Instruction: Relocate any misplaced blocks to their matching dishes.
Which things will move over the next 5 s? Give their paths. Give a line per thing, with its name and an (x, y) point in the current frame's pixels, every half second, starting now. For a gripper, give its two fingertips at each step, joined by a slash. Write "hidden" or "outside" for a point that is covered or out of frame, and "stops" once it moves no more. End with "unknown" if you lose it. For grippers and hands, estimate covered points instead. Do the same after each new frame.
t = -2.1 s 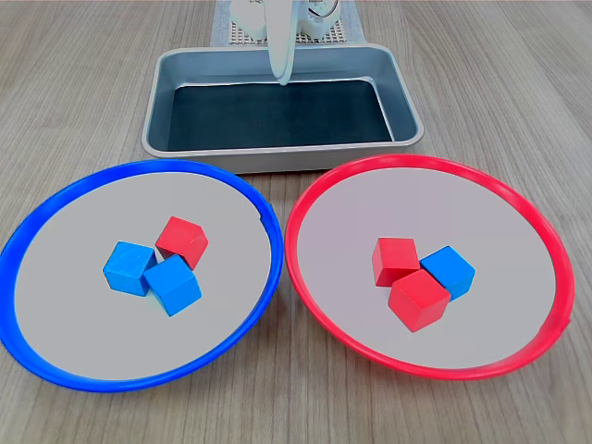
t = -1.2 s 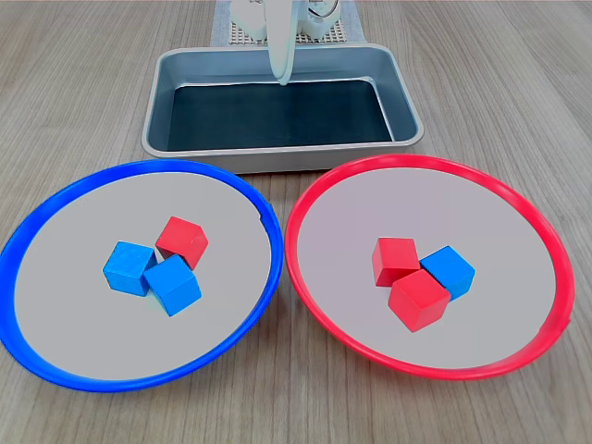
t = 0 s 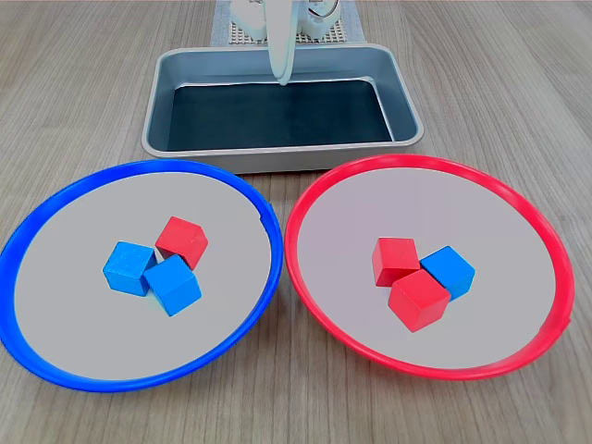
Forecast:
red cube: (181, 242) (181, 242) (181, 242) (181, 242) (181, 242) (181, 242) (181, 242) (181, 242) (181, 242) (176, 242) (179, 224)
white robot gripper: (283, 83)/(280, 77) (284, 69)/(282, 62) (279, 64)/(280, 58) (260, 77)/(269, 75) (216, 133)/(232, 136) (170, 188)/(231, 199) (147, 212)/(211, 225) (143, 229)/(205, 249) (142, 239)/(205, 262) (145, 238)/(198, 261) (156, 222)/(202, 245)

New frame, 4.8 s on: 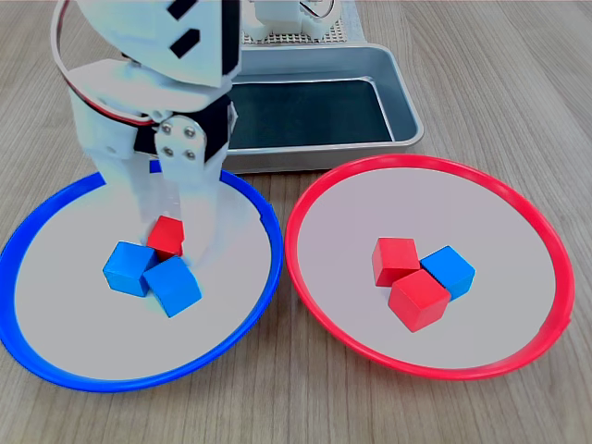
red cube: (170, 241) (198, 191) (280, 154) (376, 176) (381, 217) (381, 227) (380, 237) (380, 243) stops
red cube: (396, 262) (396, 262) (396, 262) (396, 262) (396, 263) (398, 267) (400, 271) stops
white robot gripper: (148, 236)/(192, 260) (173, 194)/(221, 215) (253, 167)/(304, 182) (349, 188)/(401, 198) (357, 230)/(409, 238) (352, 226)/(412, 237) (346, 222)/(415, 236) (353, 216)/(425, 233) (379, 205)/(444, 224) (405, 194)/(463, 216) (416, 210)/(476, 249)

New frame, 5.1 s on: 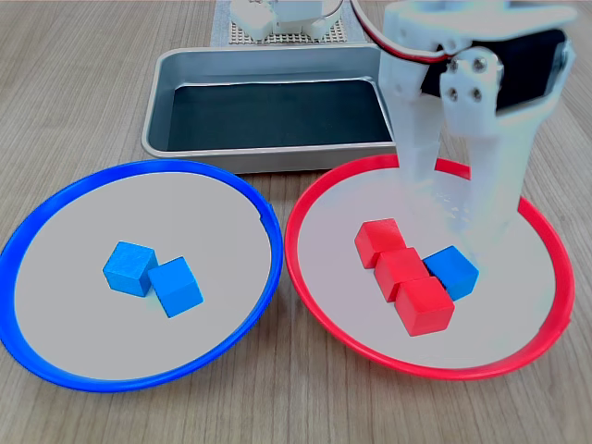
blue cube: (450, 273) (450, 273) (450, 273) (444, 264) (442, 262) (427, 239) (349, 211) (247, 211) (205, 210) (171, 212) (174, 229)
white robot gripper: (417, 215)/(478, 258) (422, 236)/(476, 281) (424, 245)/(472, 292) (421, 247)/(459, 293) (420, 247)/(454, 293) (408, 224)/(440, 271) (334, 198)/(361, 241) (235, 198)/(256, 240) (192, 199)/(215, 237) (159, 201)/(186, 237) (165, 211)/(205, 248)

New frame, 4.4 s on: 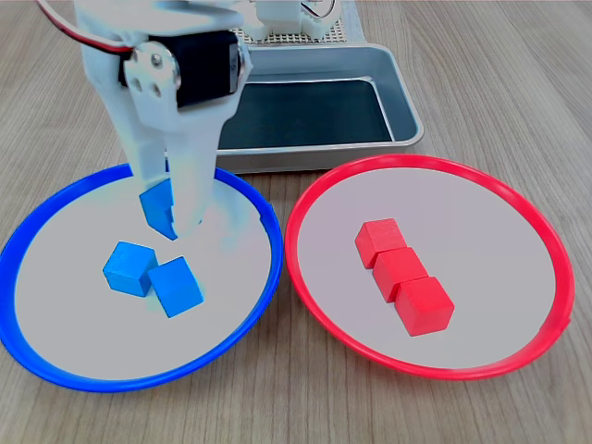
blue cube: (170, 209) (173, 226) (176, 242) (179, 255) stops
blue cube: (175, 287) (172, 290) (170, 293) stops
white robot gripper: (158, 199)/(182, 235) (164, 209)/(201, 246) (169, 219)/(221, 256) (180, 214)/(236, 247) outside outside (301, 40)/(299, 28) (299, 69)/(297, 61) (299, 82)/(296, 75) stops

